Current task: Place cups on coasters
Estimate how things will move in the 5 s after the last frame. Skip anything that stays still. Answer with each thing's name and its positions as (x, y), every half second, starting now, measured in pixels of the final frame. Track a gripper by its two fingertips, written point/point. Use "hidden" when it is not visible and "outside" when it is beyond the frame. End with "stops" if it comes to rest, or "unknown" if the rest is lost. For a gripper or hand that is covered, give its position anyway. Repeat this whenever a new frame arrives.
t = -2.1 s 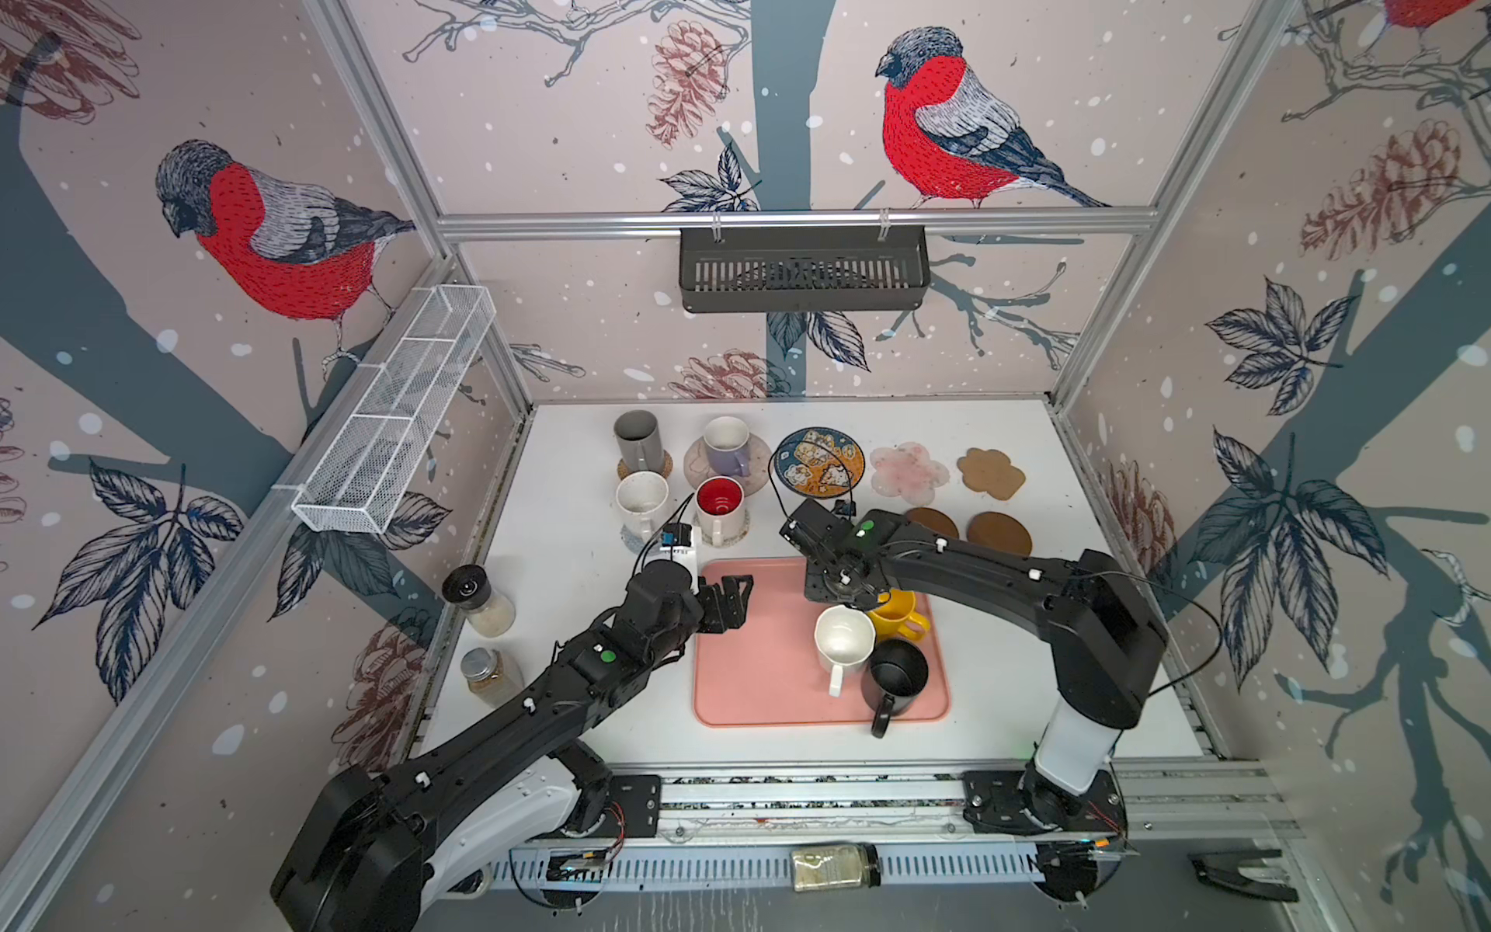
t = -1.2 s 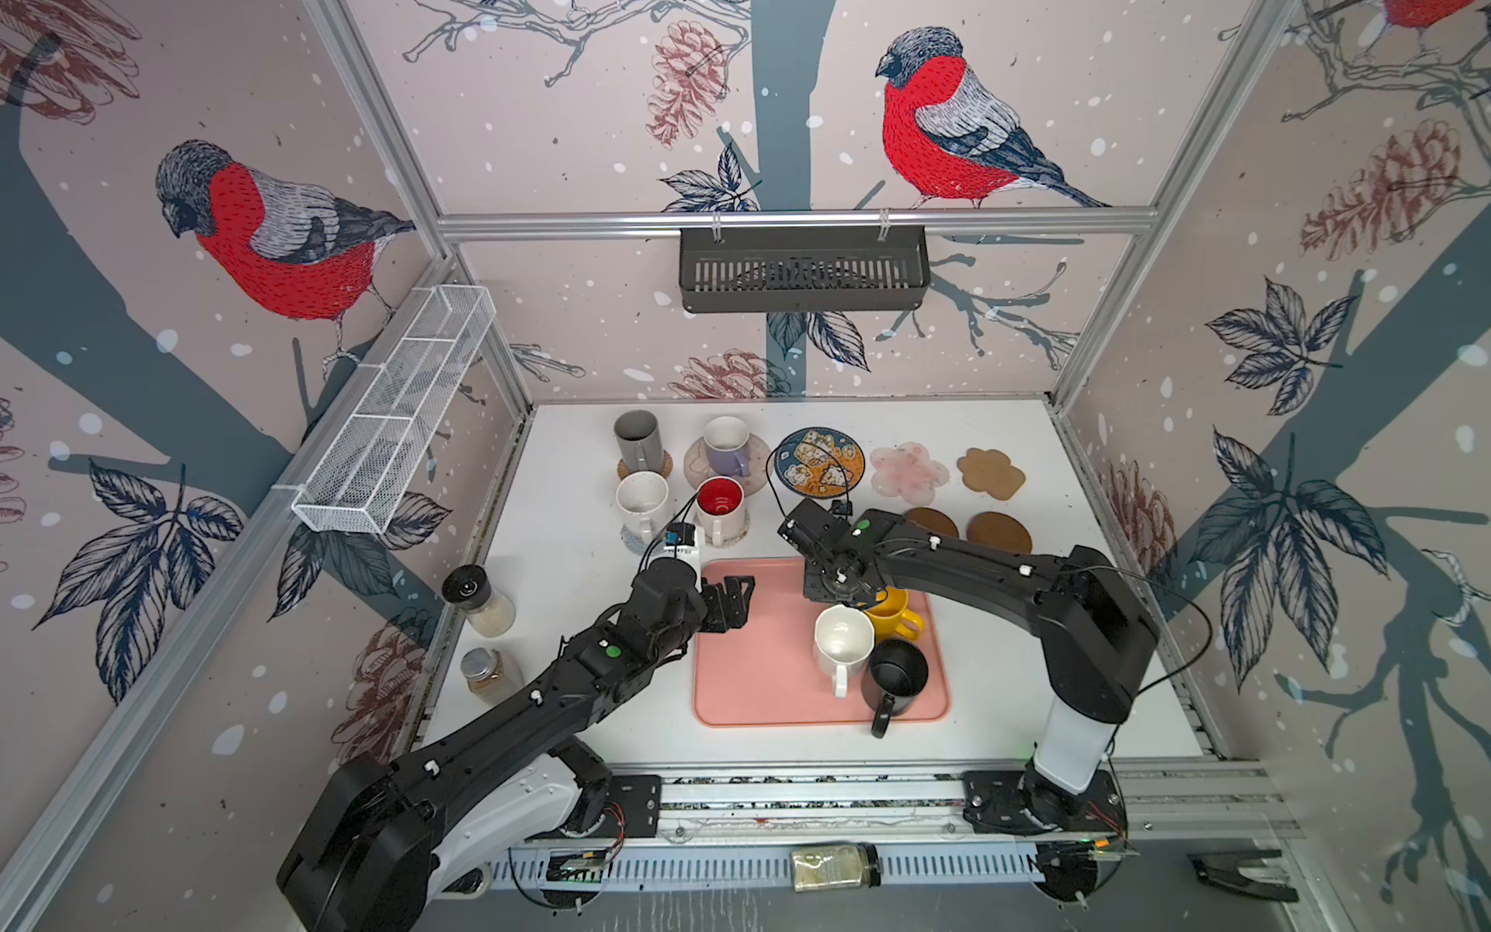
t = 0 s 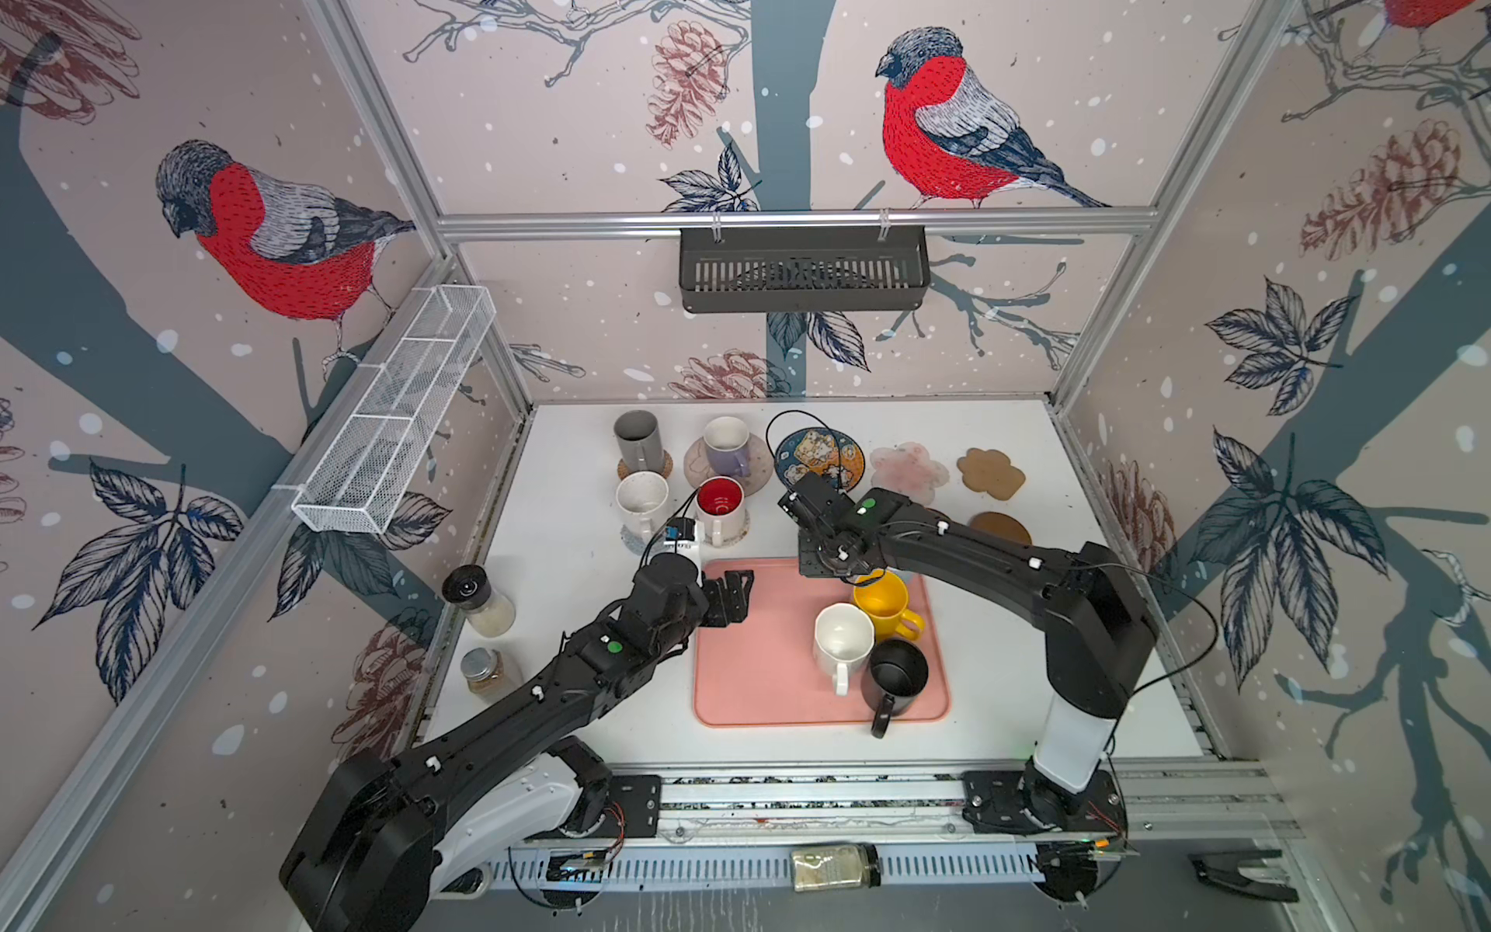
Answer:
robot's left gripper: (705, 574)/(751, 575) (703, 550)/(753, 548) (689, 510)/(743, 507) (679, 506)/(733, 503) (681, 513)/(734, 512) (682, 515)/(735, 512) (684, 515)/(737, 512) (687, 505)/(740, 504) (719, 501)/(772, 506) (733, 523)/(785, 529) (731, 535)/(782, 541)
robot's right gripper: (818, 559)/(827, 559) (830, 513)/(838, 513) (836, 453)/(844, 453) (826, 450)/(833, 450) (823, 457)/(830, 456) (819, 455)/(826, 454) (809, 459)/(839, 456) (814, 438)/(857, 435) (879, 451)/(901, 451) (915, 538)/(937, 537) (915, 584)/(933, 583)

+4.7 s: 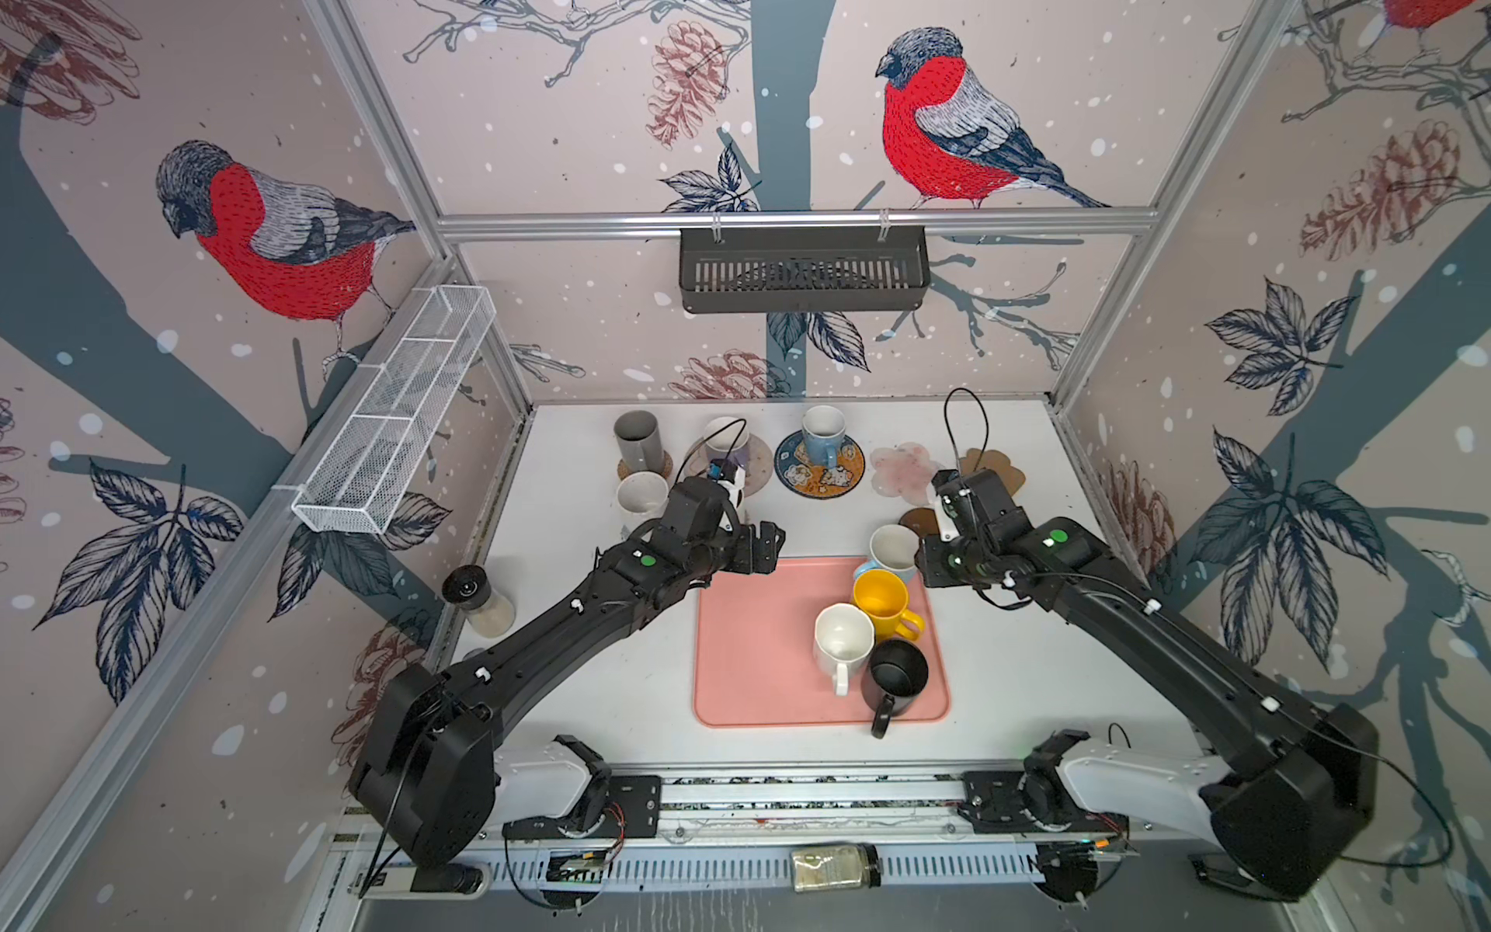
yellow mug: (883, 603) (883, 603) (874, 598) (869, 595) (868, 595) (871, 596) (869, 595) (855, 589) (846, 587) (838, 583) (835, 573)
robot's left gripper: (732, 530)/(784, 536) (730, 539)/(781, 544) (733, 542)/(784, 547) (734, 540)/(785, 545) (727, 536)/(779, 541) (727, 538)/(778, 543) (720, 557)/(771, 562) stops
robot's right gripper: (916, 559)/(936, 558) (910, 599)/(929, 597) (899, 615)/(920, 613) (889, 602)/(920, 597) (885, 600)/(910, 595) (895, 592)/(918, 591) (903, 606)/(927, 605) (882, 600)/(922, 594) (870, 611)/(907, 602) (857, 607)/(890, 598) (858, 606)/(875, 600)

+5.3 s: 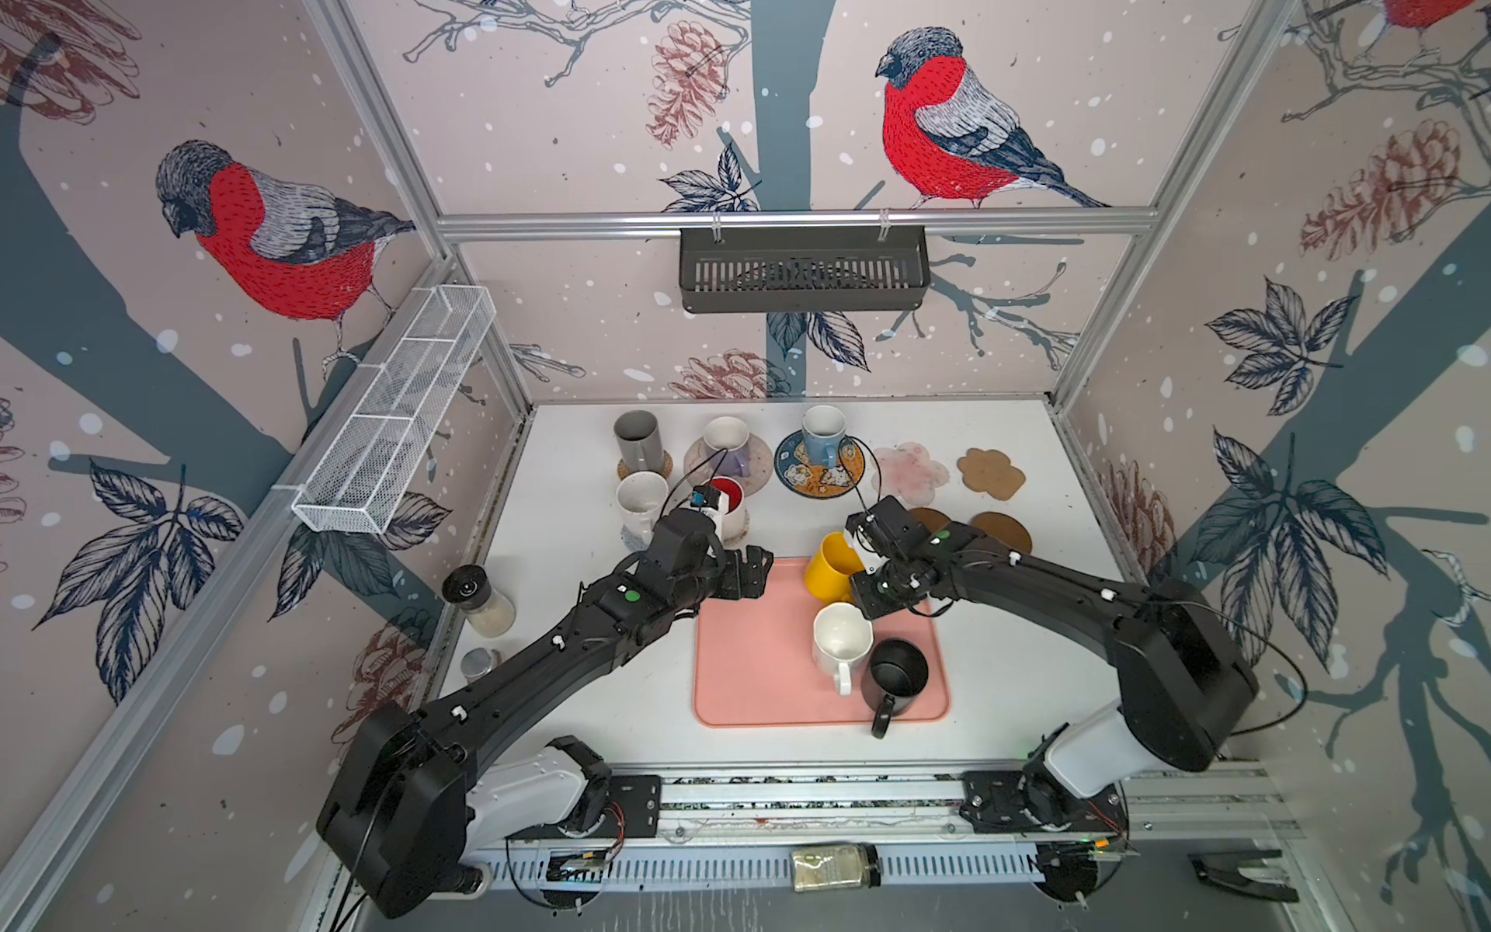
yellow mug: (834, 566) (830, 557) (821, 530) (822, 487) (864, 445) (920, 426) (919, 439) (911, 455) stops
robot's left gripper: (720, 554)/(771, 558) (717, 555)/(769, 559) (713, 554)/(765, 557) (704, 535)/(757, 537) (709, 502)/(763, 506) (709, 486)/(763, 489) (706, 483)/(760, 489) (704, 493)/(757, 500) (706, 494)/(759, 501) (710, 494)/(762, 502) (720, 504)/(766, 513)
robot's right gripper: (858, 603)/(866, 600) (854, 596)/(861, 594) (842, 569)/(850, 567) (834, 525)/(842, 522) (876, 476)/(884, 475) (928, 458)/(937, 459) (920, 462)/(928, 463) (913, 485)/(921, 485) (913, 486)/(924, 487) (903, 477)/(940, 479) (925, 467)/(944, 468)

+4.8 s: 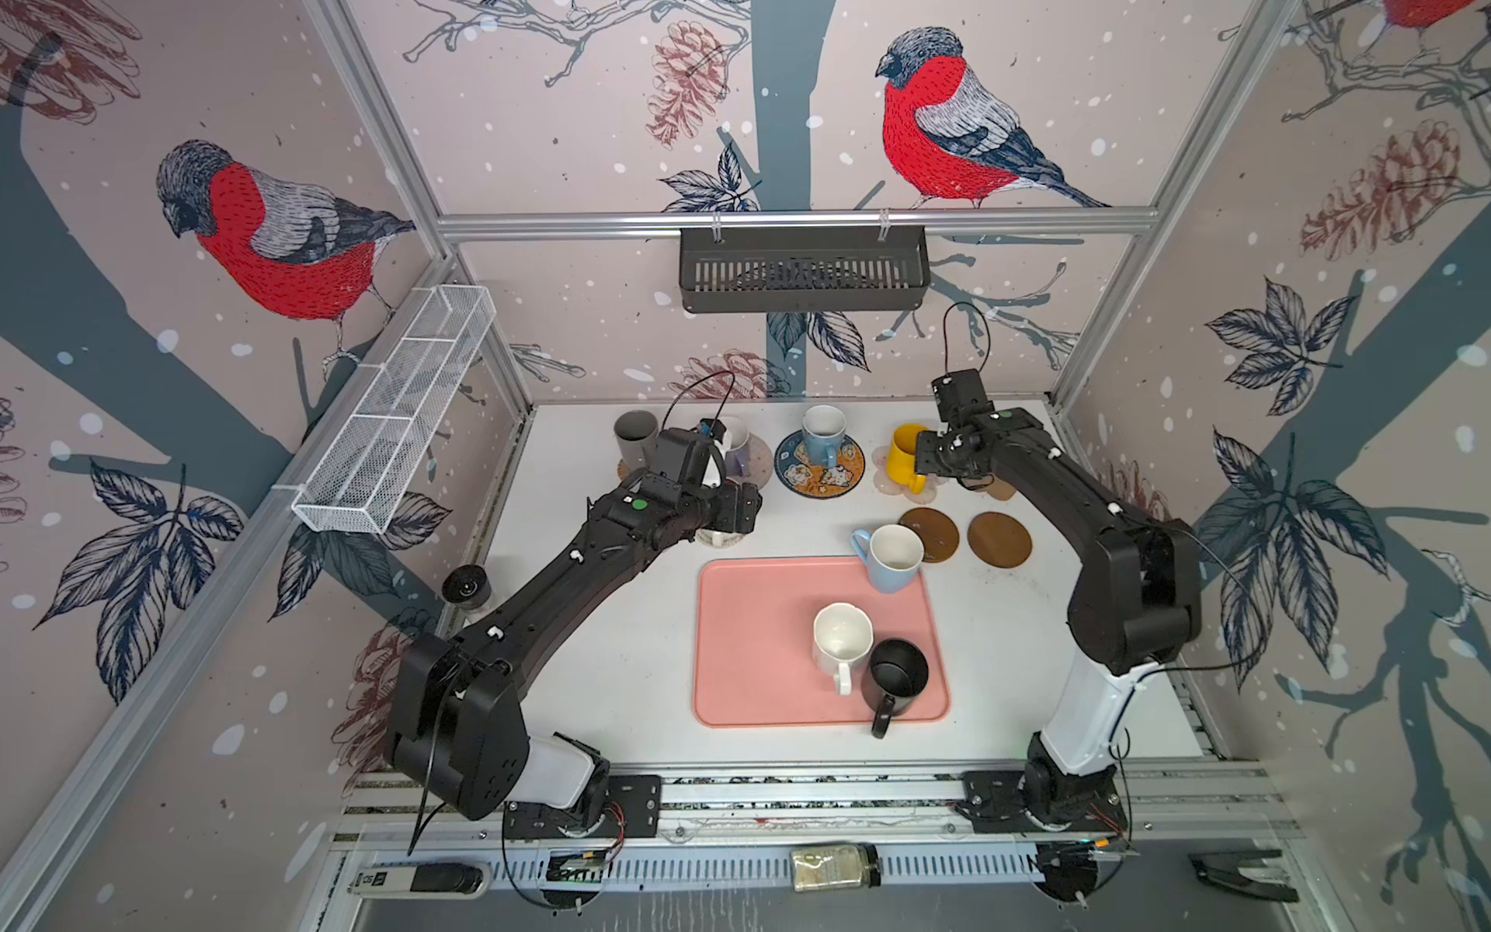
plain light blue mug: (890, 557) (890, 557) (890, 557) (890, 557) (887, 557) (883, 557) (878, 557) (872, 557) (866, 559) stops
robot's left gripper: (712, 494)/(761, 501) (744, 510)/(770, 515) (814, 511)/(824, 514) (843, 495)/(853, 497) (856, 517)/(865, 520) (845, 527)/(855, 530) (809, 497)/(836, 505) (820, 505)/(834, 511) (829, 513)/(842, 519) (824, 525)/(836, 530) (810, 528)/(826, 534)
robot's right gripper: (919, 460)/(953, 463) (940, 516)/(951, 517) (929, 570)/(936, 572) (915, 583)/(918, 584) (909, 581)/(911, 581) (909, 577)/(911, 578) (907, 570)/(915, 572) (899, 569)/(907, 572) (887, 580)/(894, 581) (888, 568)/(896, 570) (889, 560)/(898, 563)

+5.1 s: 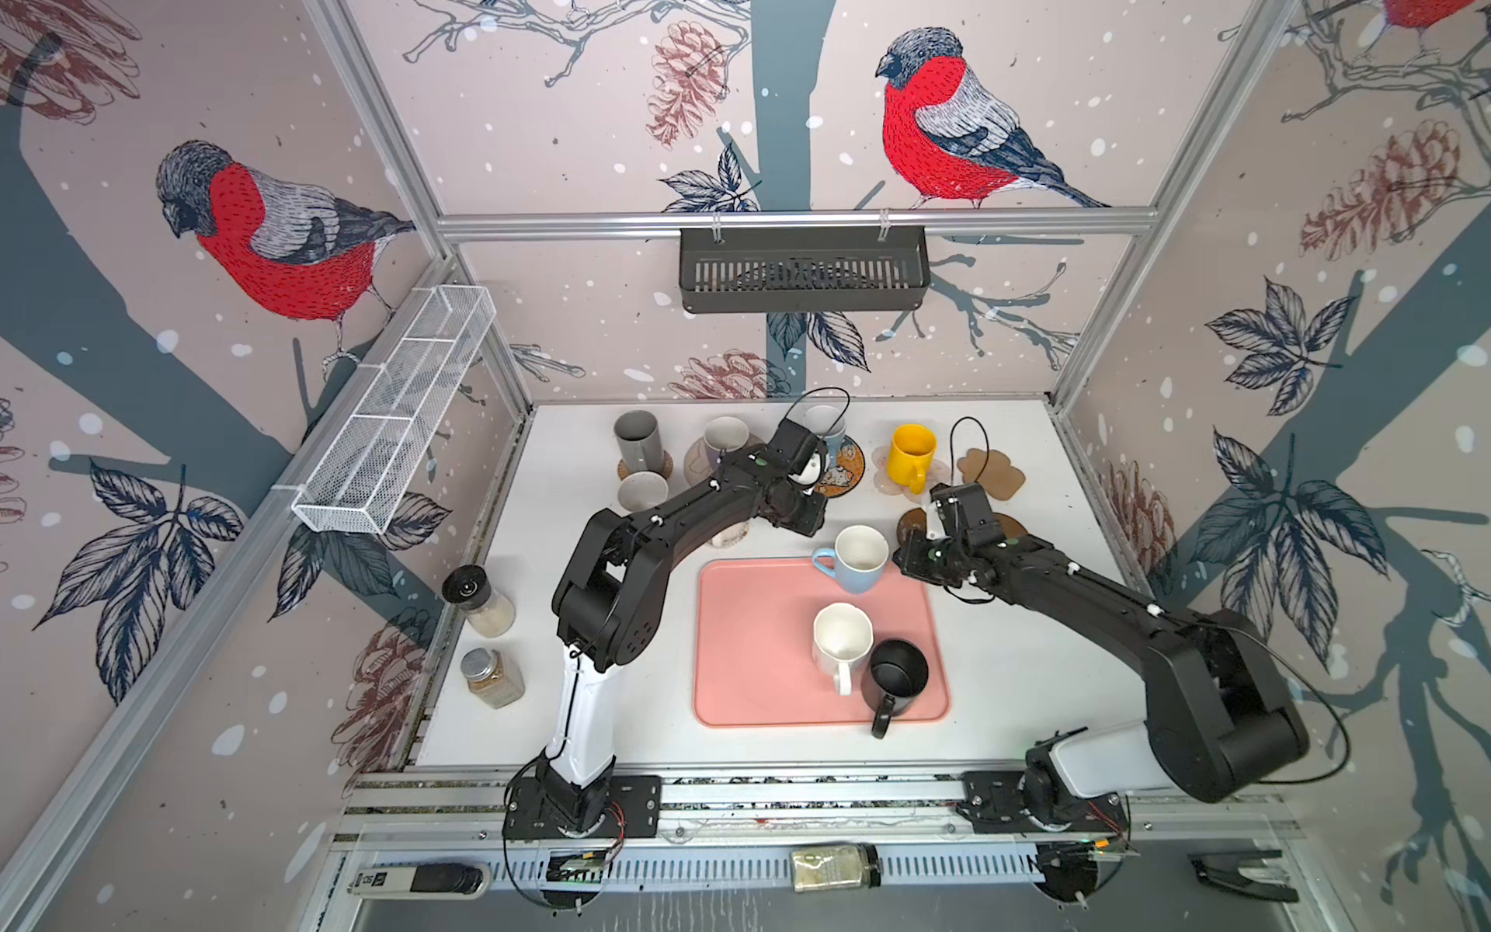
plain light blue mug: (855, 557) (855, 557) (855, 557) (855, 557) (855, 560) (855, 566) (883, 546) (912, 526) (934, 511) stops
robot's left gripper: (804, 517)/(823, 524) (781, 499)/(804, 520) (802, 514)/(811, 543) (821, 531)/(825, 559) (825, 557)/(827, 570) (824, 563)/(825, 570) (849, 508)/(851, 516) (897, 504)/(898, 511) stops
robot's right gripper: (894, 557)/(903, 560) (909, 548)/(918, 551) (916, 546)/(925, 549) (924, 545)/(932, 548) (925, 549)/(933, 551) (926, 551)/(934, 554) (946, 546)/(954, 550) (966, 529)/(1009, 556) (994, 534)/(1036, 566) stops

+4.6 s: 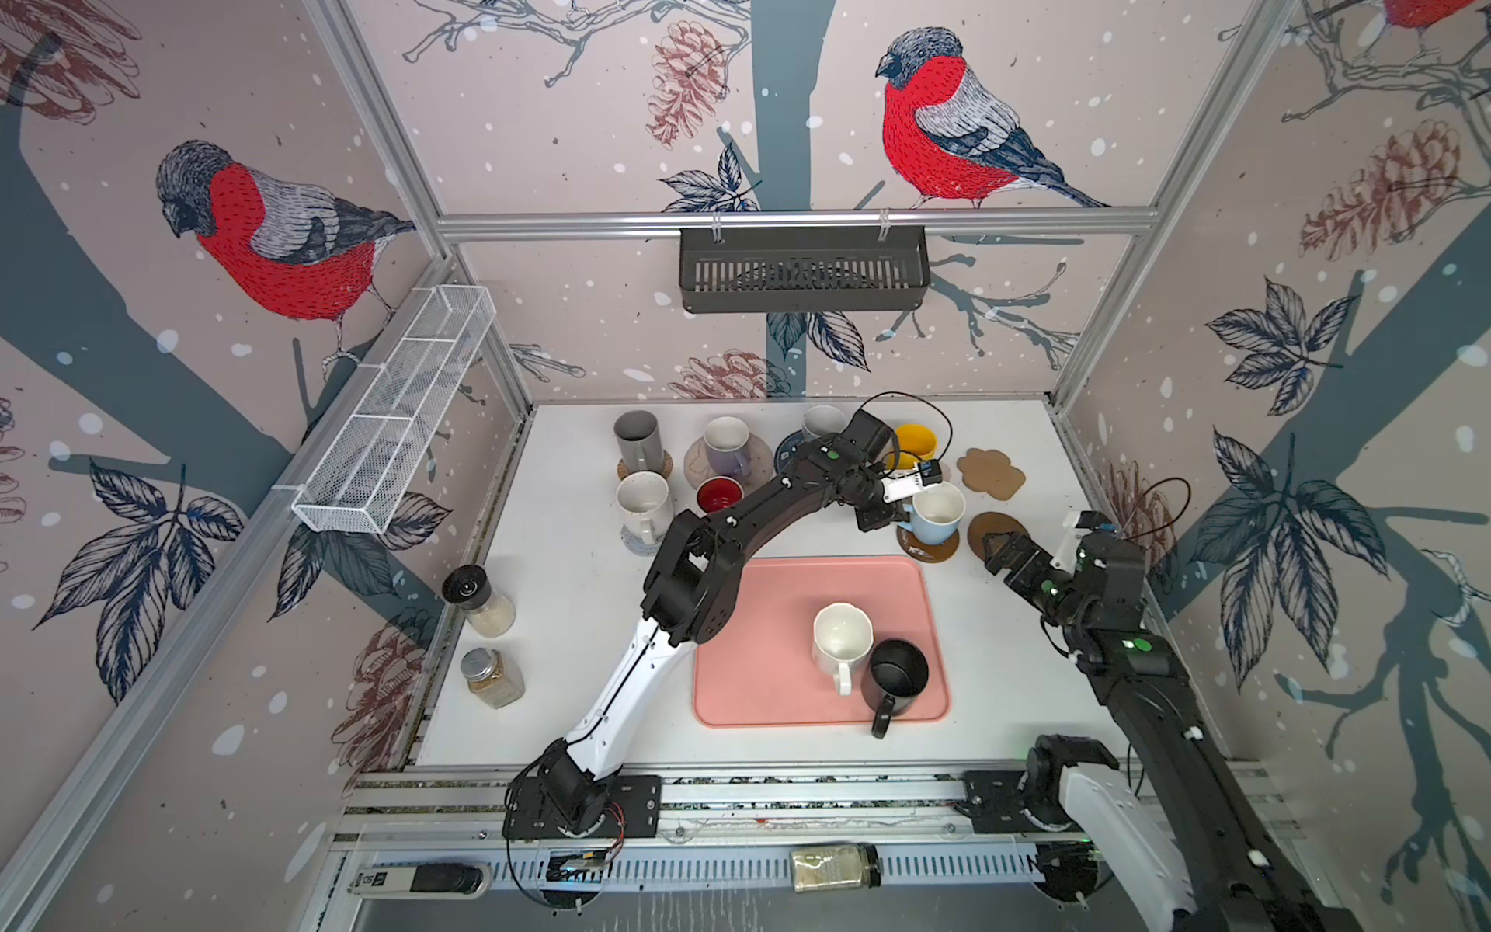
robot's left gripper: (904, 511)/(906, 518) (904, 506)/(908, 520) (904, 493)/(911, 522) (859, 445)/(886, 493) (781, 505)/(800, 518) (739, 607)/(751, 611) (749, 628)/(761, 632) stops
robot's right gripper: (986, 537)/(1027, 569) (984, 538)/(1025, 570) (983, 539)/(1023, 571) (956, 545)/(987, 563) (926, 573)/(940, 578) (932, 629)/(950, 637) (922, 675)/(932, 679) (925, 690)/(927, 691) (915, 714)/(916, 715) (902, 708)/(904, 709) (895, 696)/(897, 697)

